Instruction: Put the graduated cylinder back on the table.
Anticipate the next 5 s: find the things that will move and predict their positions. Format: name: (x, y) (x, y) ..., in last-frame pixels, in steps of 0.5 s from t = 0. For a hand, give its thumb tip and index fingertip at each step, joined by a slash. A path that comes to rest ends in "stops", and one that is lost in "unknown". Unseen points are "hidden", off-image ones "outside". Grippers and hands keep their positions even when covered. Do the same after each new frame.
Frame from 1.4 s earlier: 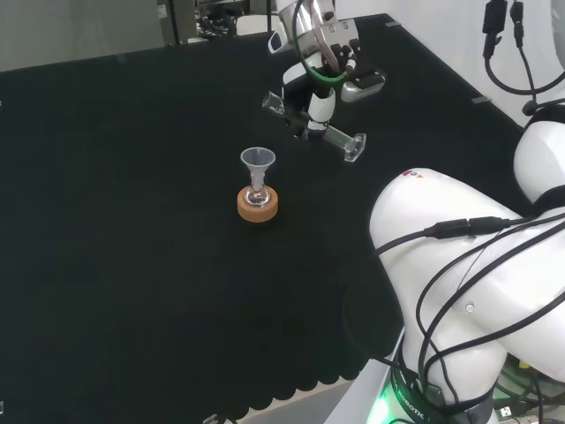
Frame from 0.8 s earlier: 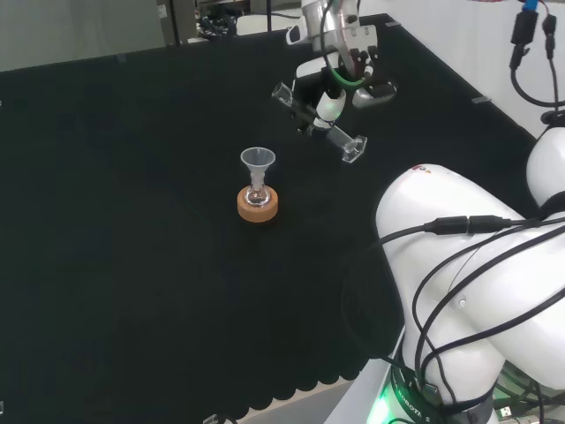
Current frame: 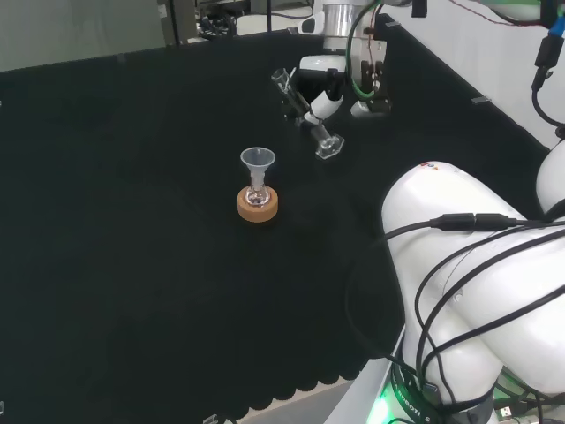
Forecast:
clear graduated cylinder: (306, 113) (300, 118) (298, 121) (300, 125) (302, 127) (303, 129) (304, 131) (306, 131) (309, 130) (310, 129) (312, 127)
five-fingered robot hand: (299, 124)/(288, 110) (295, 128)/(284, 113) (292, 133)/(283, 117) (293, 137)/(285, 120) (294, 138)/(287, 121) (295, 140)/(289, 123) (296, 142)/(290, 125) (297, 141)/(293, 124) (299, 138)/(296, 121) (300, 136)/(294, 120) (302, 131)/(296, 117)

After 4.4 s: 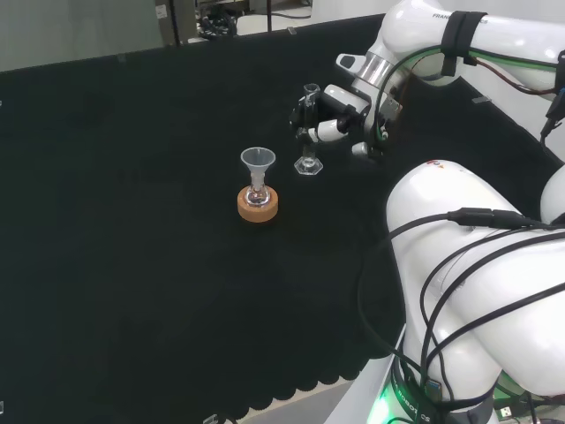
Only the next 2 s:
five-fingered robot hand: (300, 136)/(294, 120) (302, 132)/(296, 117) (301, 129)/(294, 115) (302, 119)/(296, 94) (308, 107)/(305, 73)

